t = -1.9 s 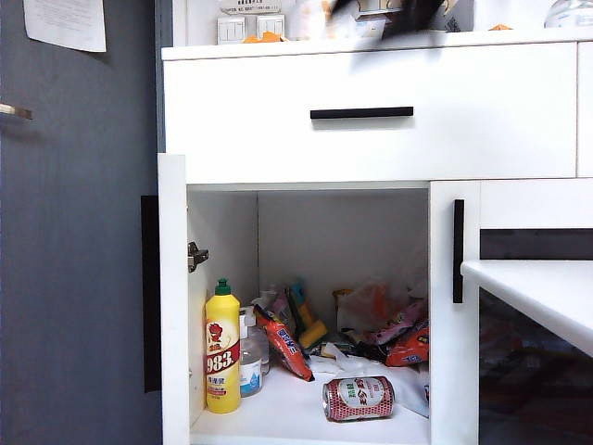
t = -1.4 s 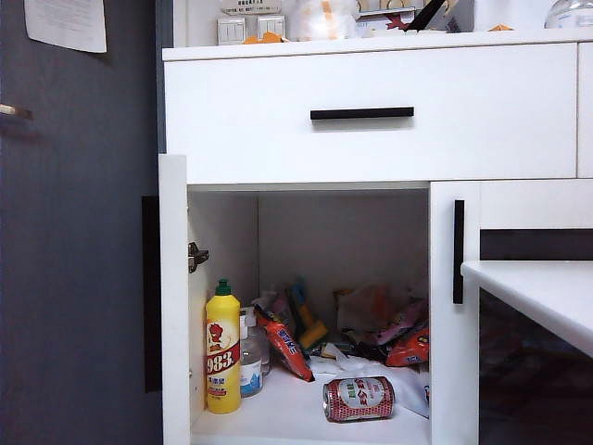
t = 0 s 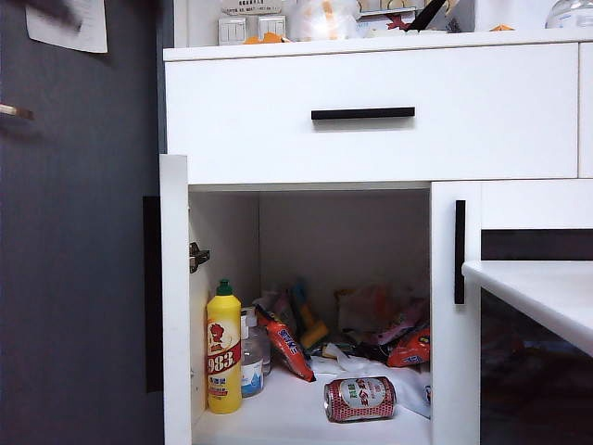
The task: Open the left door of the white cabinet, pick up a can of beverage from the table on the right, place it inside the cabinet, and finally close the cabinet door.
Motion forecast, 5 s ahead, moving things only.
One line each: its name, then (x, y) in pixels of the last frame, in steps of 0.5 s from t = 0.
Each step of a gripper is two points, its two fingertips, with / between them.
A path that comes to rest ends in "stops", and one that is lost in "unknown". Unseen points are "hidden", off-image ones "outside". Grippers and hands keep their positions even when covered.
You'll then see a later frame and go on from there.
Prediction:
white cabinet door with glass panel: (171, 301) (171, 301) (171, 301) (185, 303) (221, 306) (250, 308) (267, 309) (290, 311) (301, 313) stops
robot's left gripper: (76, 26)/(154, 21) (74, 177)/(80, 178) (147, 156)/(148, 156) (157, 172)/(159, 172) (206, 157)/(207, 156) (230, 158)/(231, 158) (251, 187)/(253, 186) (290, 191)/(291, 190) (329, 195)/(330, 194) (339, 211)/(340, 211) (347, 204)/(348, 204)

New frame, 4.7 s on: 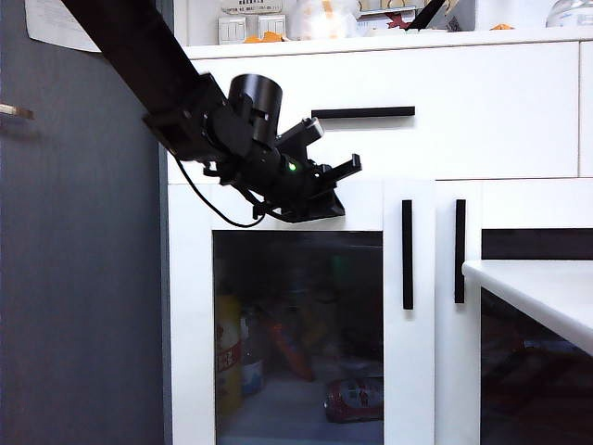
robot's left gripper: (342, 210)/(343, 210) (347, 203)/(349, 202) (344, 211)/(345, 211) (344, 138)/(345, 138) outside outside outside (4, 139)/(6, 138) (5, 145)/(6, 144) outside outside

